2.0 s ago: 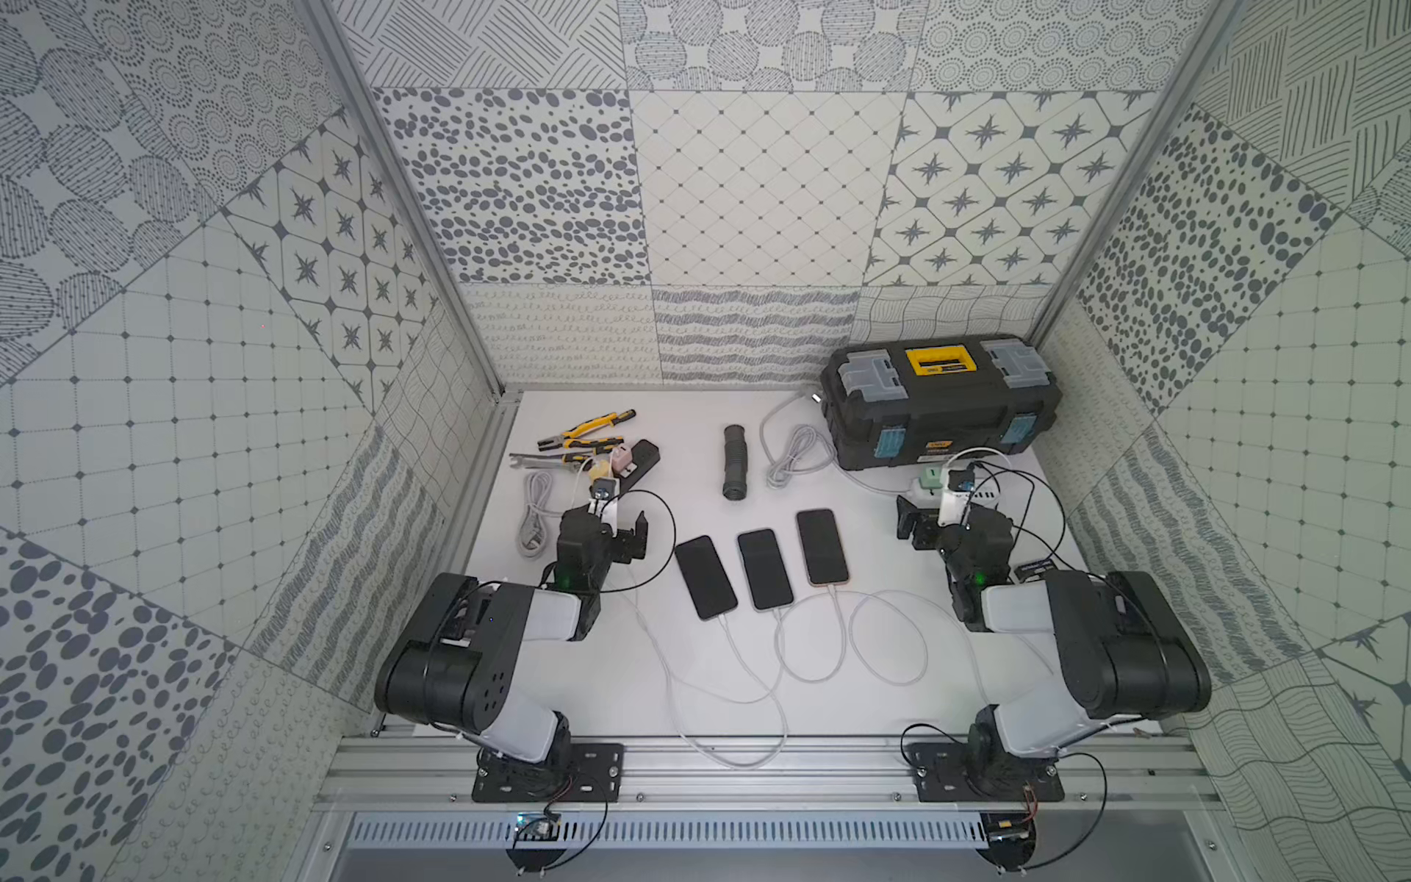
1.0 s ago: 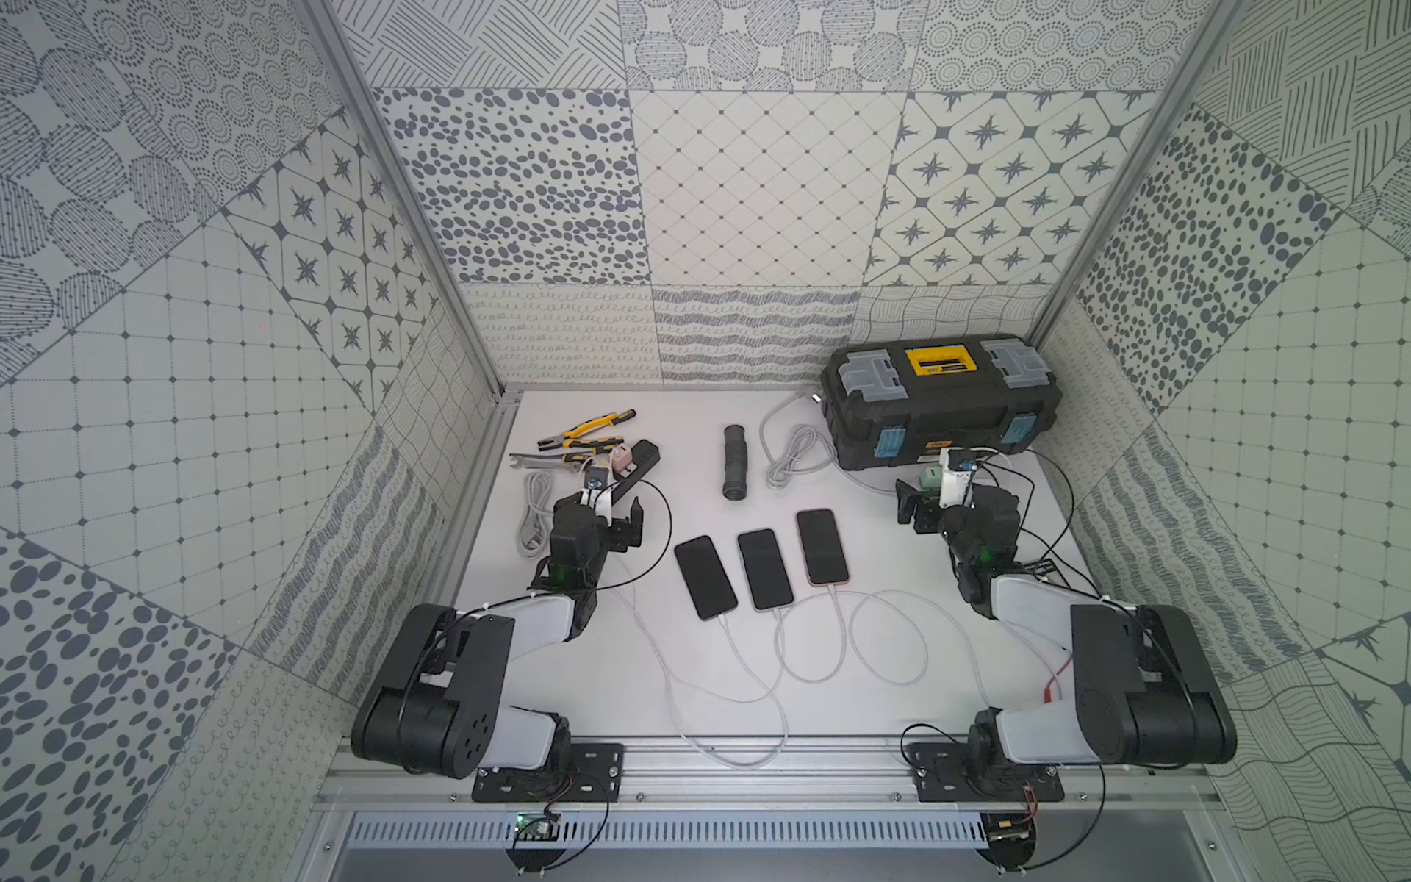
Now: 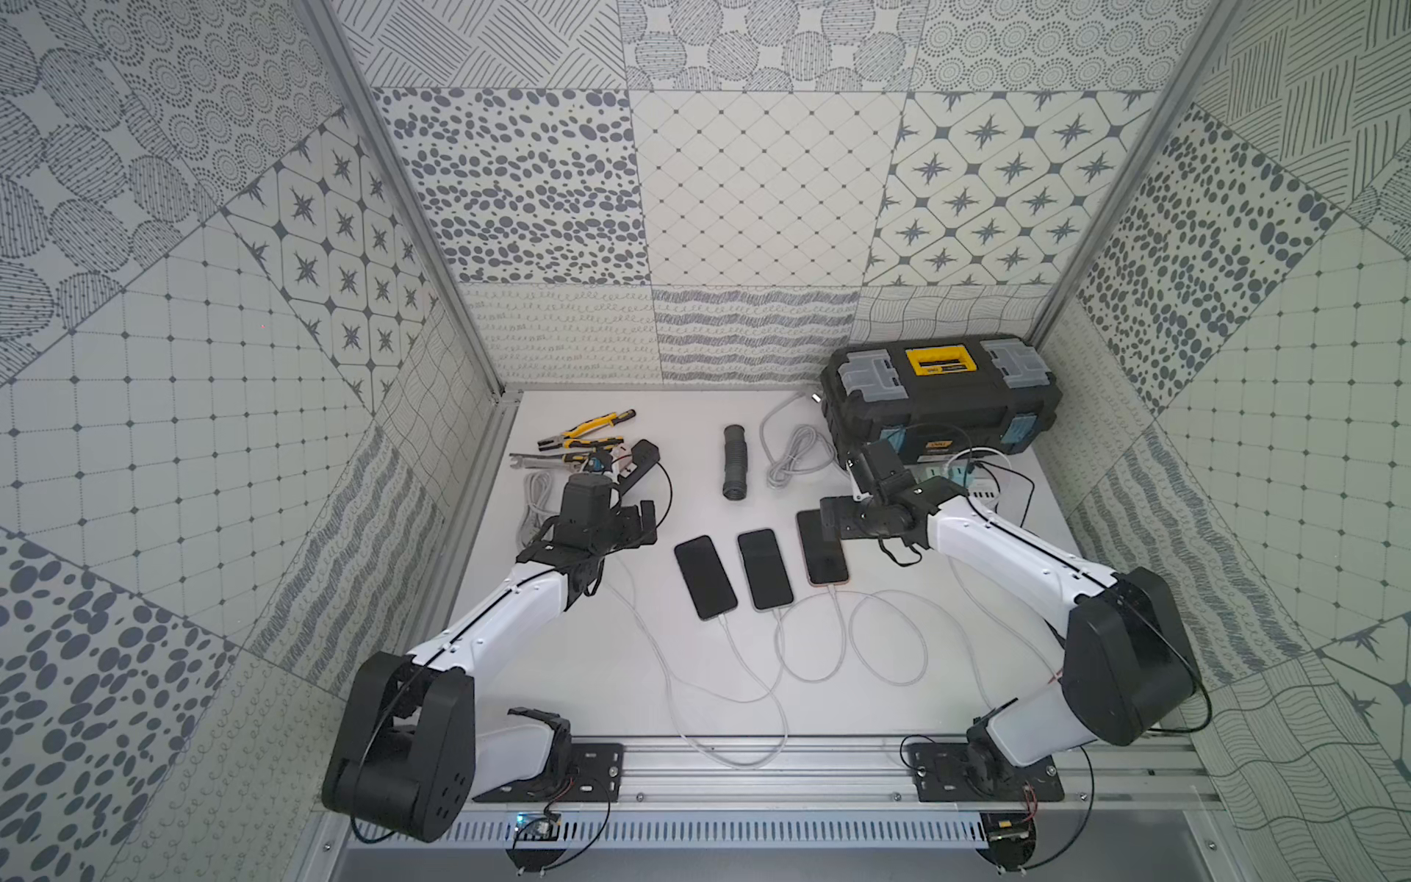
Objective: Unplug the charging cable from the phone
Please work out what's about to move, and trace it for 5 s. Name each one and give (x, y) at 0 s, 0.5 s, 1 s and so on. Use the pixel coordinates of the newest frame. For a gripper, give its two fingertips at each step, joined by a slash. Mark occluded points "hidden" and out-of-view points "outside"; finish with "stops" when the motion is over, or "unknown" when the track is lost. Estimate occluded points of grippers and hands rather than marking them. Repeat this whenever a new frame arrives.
pink-cased phone: (822, 547) (822, 547) (822, 547) (822, 545) (809, 521) (772, 532) (754, 520) (744, 522) (736, 532) stops
left gripper: (646, 501)/(655, 505) (646, 508)/(656, 514) (646, 512)/(657, 518) (652, 513)/(663, 521) (672, 496)/(685, 505) (702, 496)/(708, 503) (722, 493)/(724, 499) stops
right gripper: (820, 503)/(840, 503) (801, 526)/(843, 525) (794, 543)/(849, 541) (800, 548)/(846, 543) (792, 528)/(833, 521) (762, 547)/(791, 535) (751, 541)/(767, 529) (742, 542)/(750, 535) (734, 550)/(740, 543) (732, 553)/(739, 547) (733, 565)/(737, 545)

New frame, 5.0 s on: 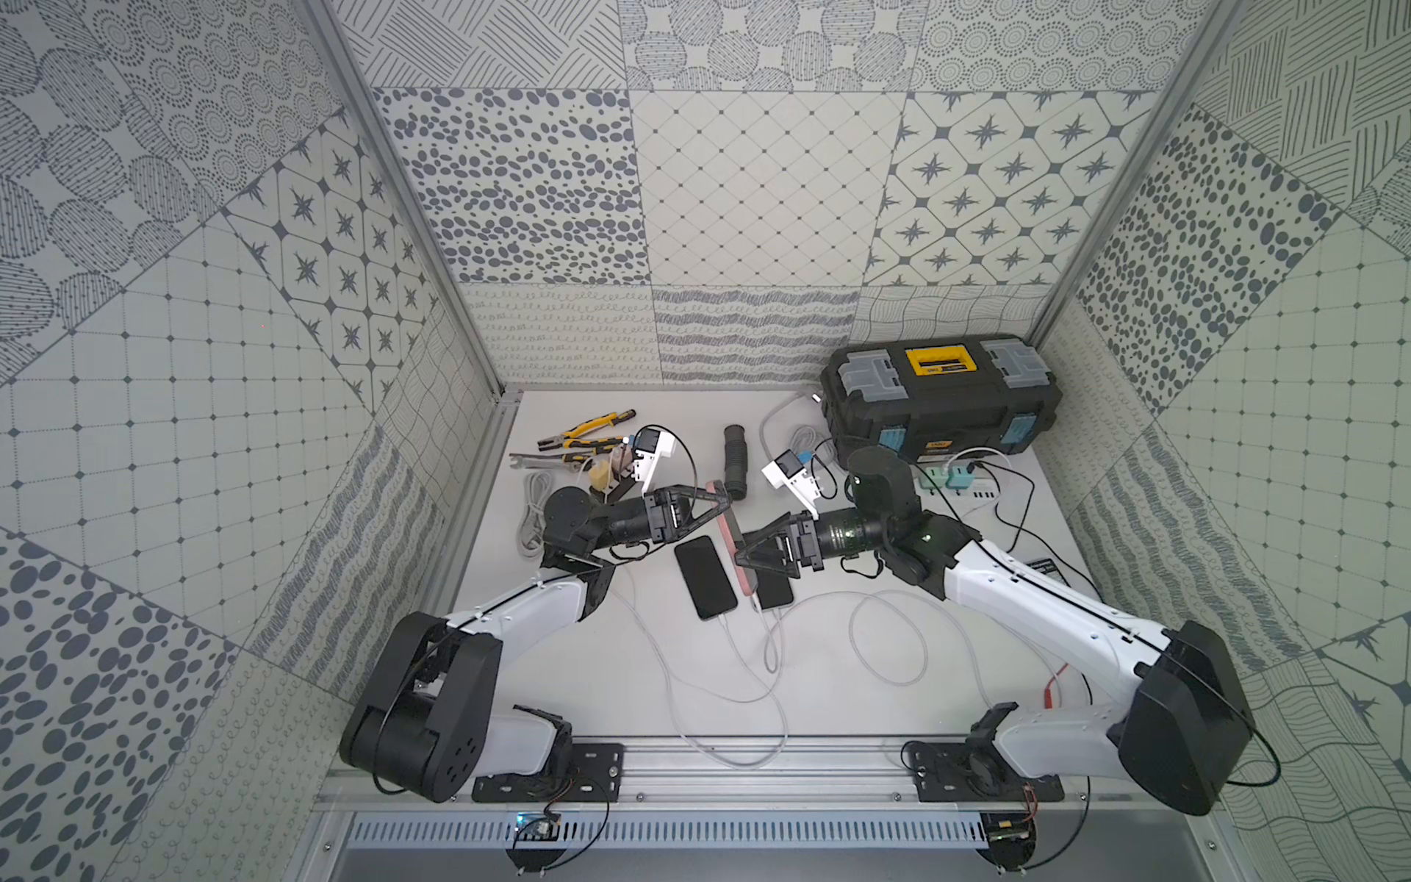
pink-cased phone: (734, 538) (734, 527) (732, 520) (727, 518) (725, 516) (723, 518) (721, 518) (717, 512) stops
left gripper: (728, 496)/(728, 503) (728, 487)/(728, 494) (725, 481)/(725, 487) (720, 476)/(720, 483) (718, 477)/(718, 483) (714, 478)/(714, 485) (712, 478)/(712, 485) stops
right gripper: (732, 562)/(736, 542) (754, 604)/(752, 582) (754, 622)/(754, 613) (756, 617)/(756, 613) (756, 615)/(756, 611) (758, 617)/(758, 613) (758, 617)/(758, 613) (761, 628)/(761, 622) (761, 643)/(765, 622) (746, 615)/(753, 599) (729, 580)/(737, 552)

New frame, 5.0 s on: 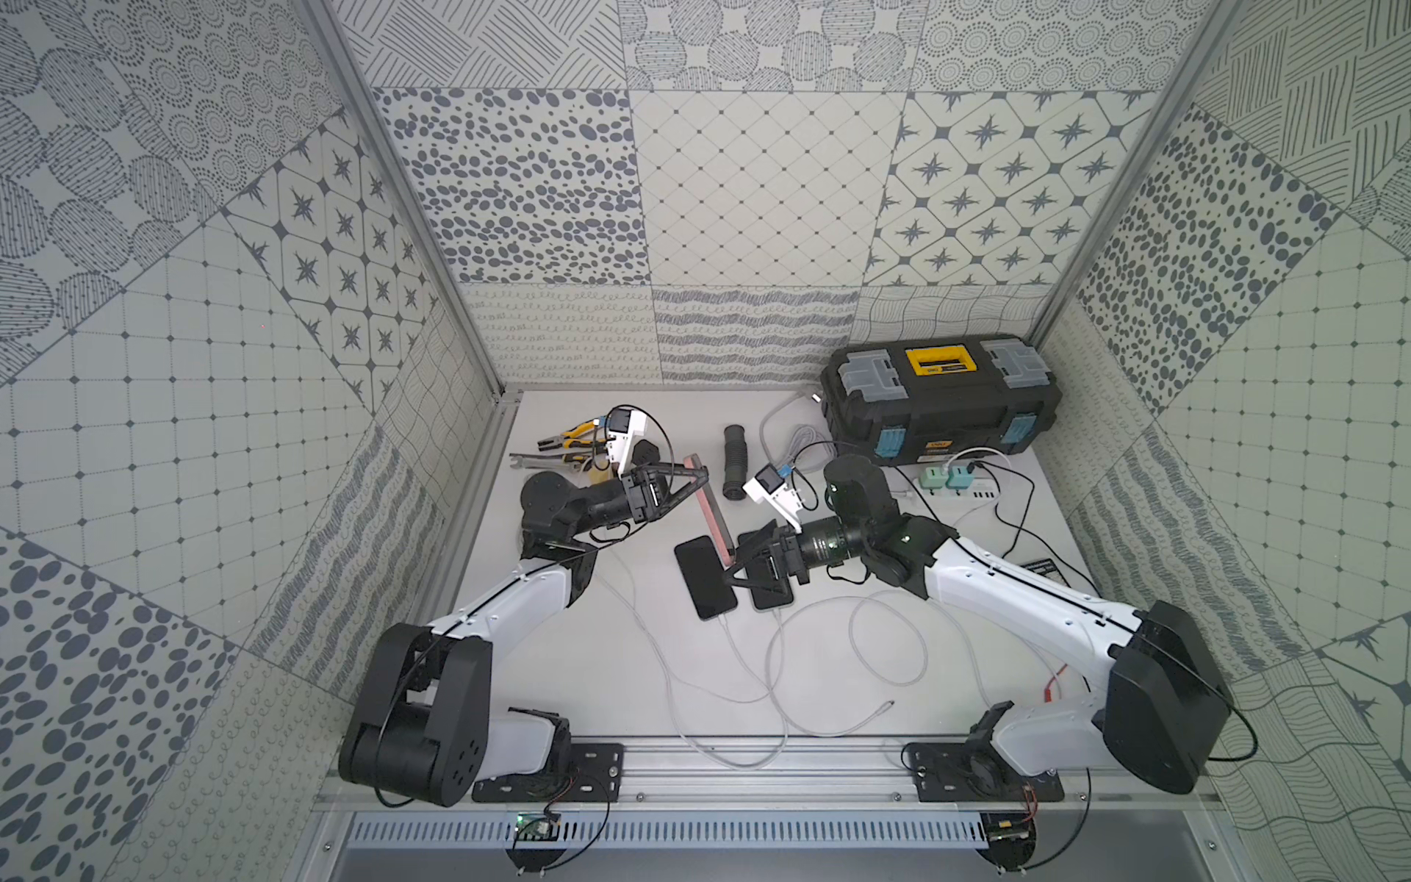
pink-cased phone: (712, 509) (710, 507) (710, 507) (717, 514) (759, 523) (802, 532) (820, 549) stops
right gripper: (728, 578)/(736, 549) (714, 562)/(723, 538) (714, 556)/(721, 545) (720, 560)/(729, 551) (746, 564)/(777, 554) (790, 563)/(830, 556) (800, 567)/(844, 562) (800, 571)/(847, 567) (796, 567)/(849, 562) (785, 553)/(840, 549) (745, 558)/(796, 553)

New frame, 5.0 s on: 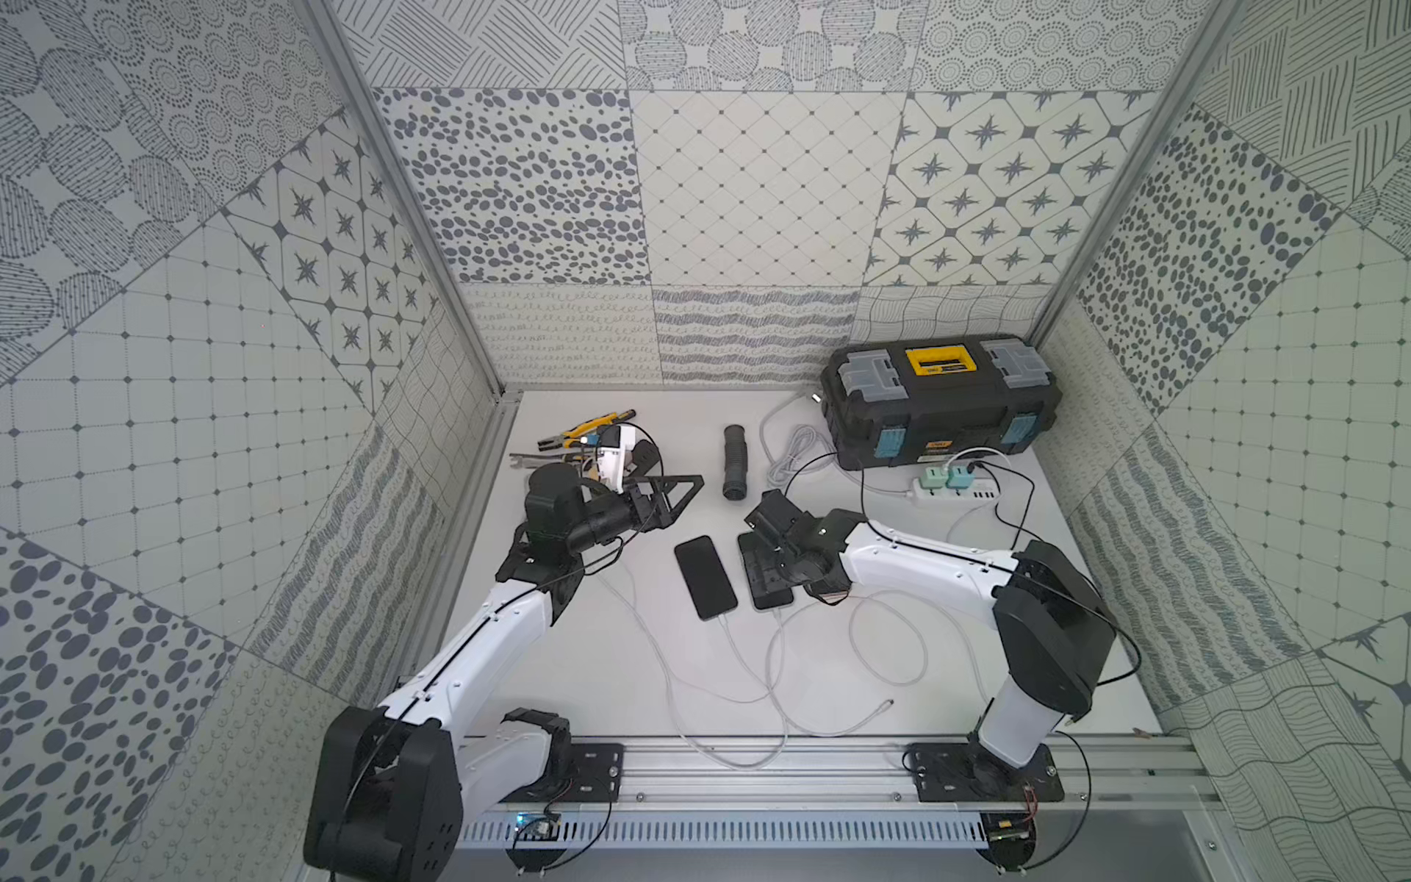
blue-cased phone: (765, 569) (765, 569) (765, 569) (766, 556) (767, 540) (763, 525) (745, 514) (739, 509) stops
white charging cable of blue phone: (701, 655) (701, 655) (701, 655) (701, 650) (701, 644) (701, 635) (697, 626) stops
left gripper: (701, 476)/(703, 483) (701, 476)/(703, 483) (701, 476)/(703, 483) (701, 477)/(703, 484) (701, 478)/(703, 485) (705, 478)/(708, 485) (714, 481)/(716, 487) (727, 485)/(730, 496) stops
right gripper: (745, 558)/(796, 553) (739, 573)/(791, 567) (742, 577)/(790, 570) (745, 566)/(790, 559) (747, 551)/(791, 545) (747, 545)/(780, 536) (741, 534)/(752, 527) (741, 529)/(745, 523) (734, 536)/(739, 529) (735, 541)/(737, 529) (744, 555)/(743, 535)

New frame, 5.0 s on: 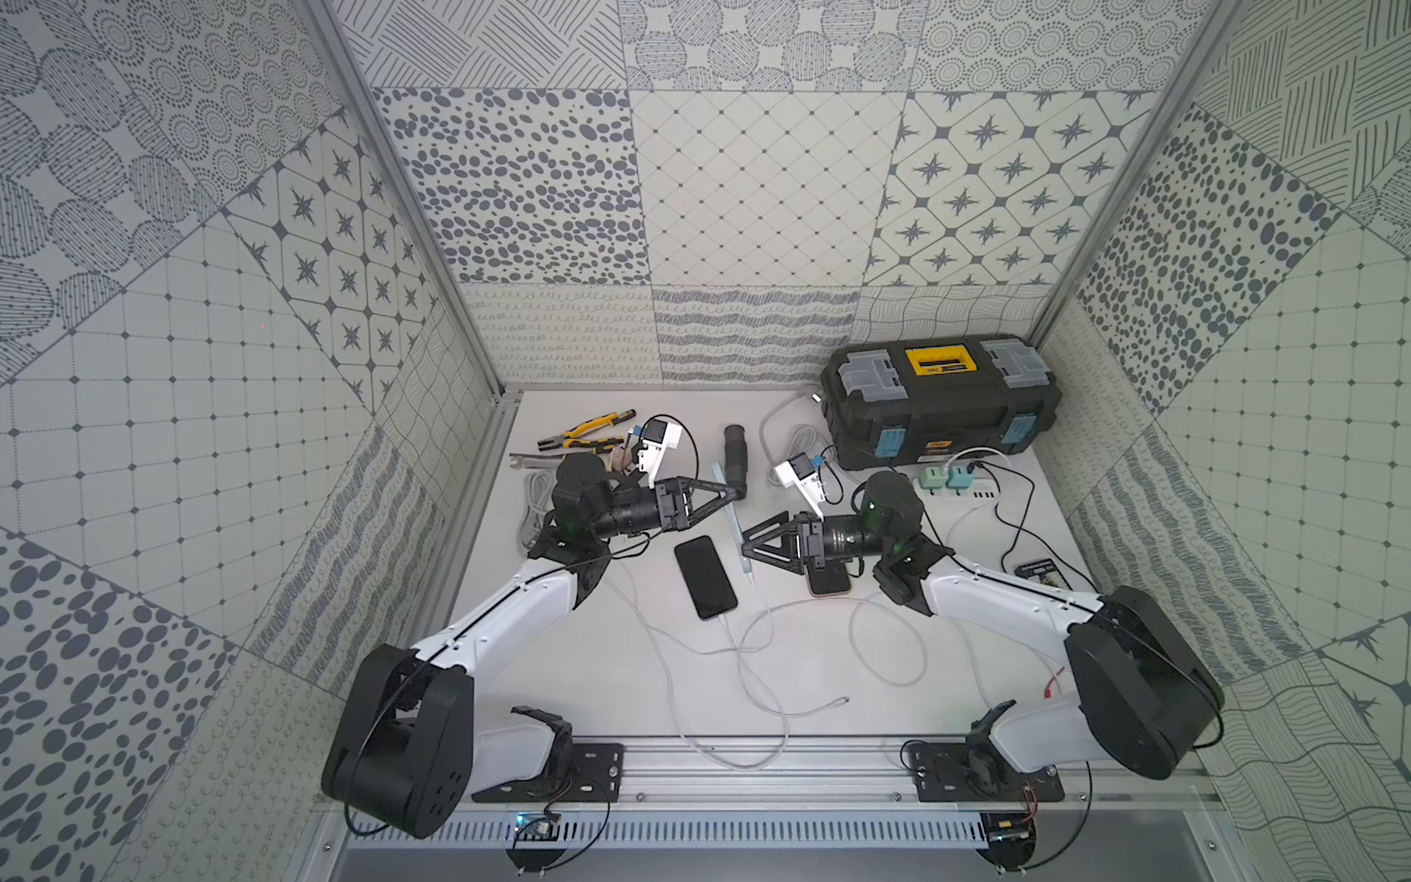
right gripper: (743, 553)/(743, 534) (752, 580)/(750, 562) (750, 587)/(748, 574) (750, 590)/(749, 583) (754, 600)/(754, 593) (754, 603)/(754, 592) (750, 593)/(750, 573) (738, 572)/(740, 550) (727, 557)/(733, 533) stops

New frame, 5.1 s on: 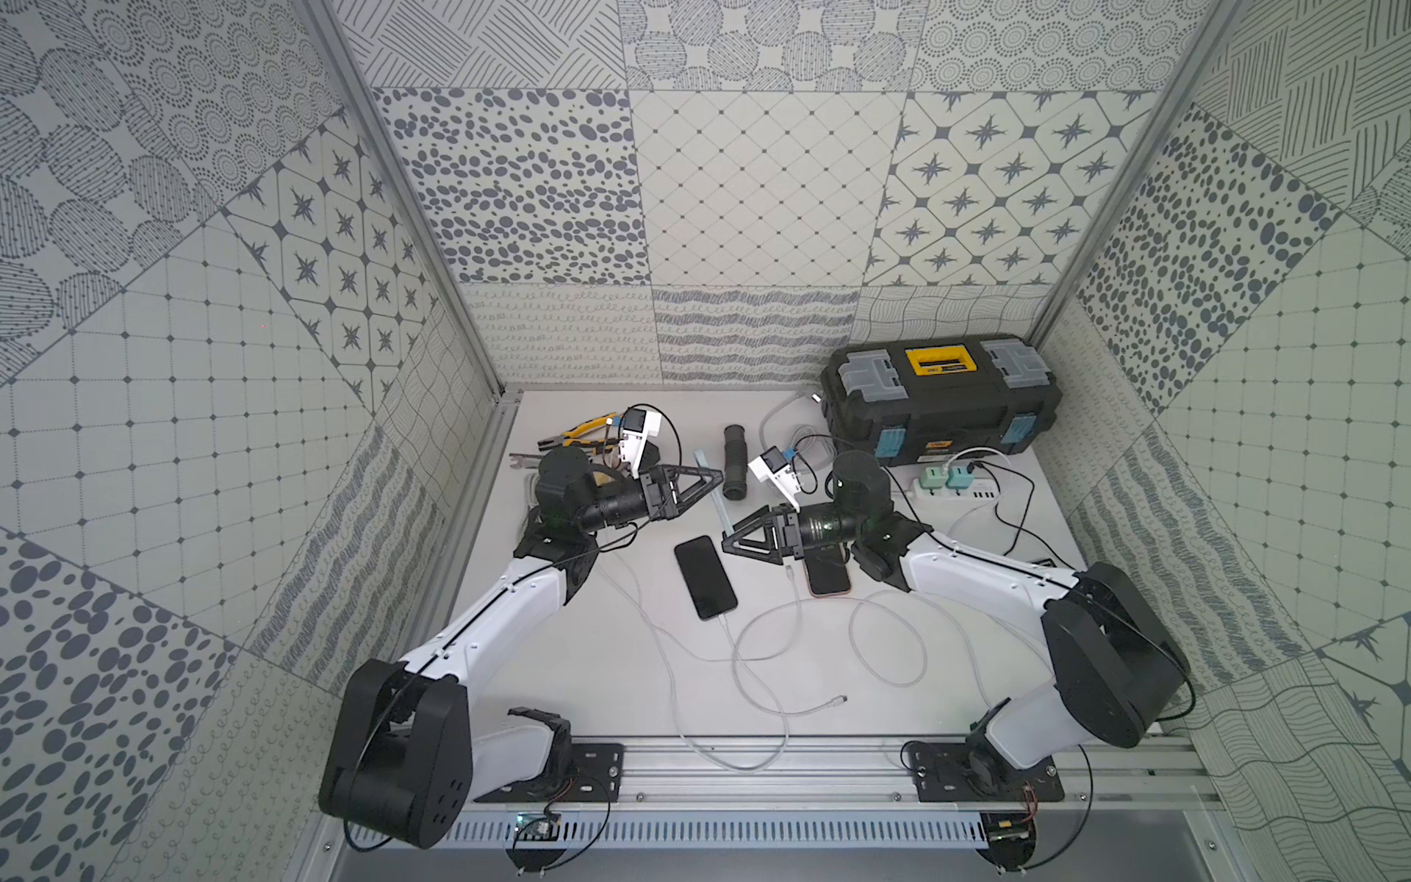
blue-cased phone: (719, 503) (733, 506) (750, 525) (753, 541) (756, 553) stops
left gripper: (723, 470)/(723, 481) (715, 470)/(717, 478) (703, 471)/(705, 478) (695, 470)/(698, 478) (690, 470)/(694, 478) (688, 470)/(693, 478) (685, 470)/(690, 478) (680, 470)/(685, 478) (669, 470)/(675, 477) (657, 472)/(663, 478) (652, 472)/(659, 478)
right gripper: (723, 547)/(728, 538) (730, 548)/(740, 541) (739, 561)/(767, 553) (740, 572)/(779, 563) (736, 573)/(780, 567) (733, 573)/(782, 567) (723, 570)/(775, 564) (708, 570)/(759, 563) (680, 579)/(734, 570) (673, 589)/(730, 578) (678, 590)/(730, 579)

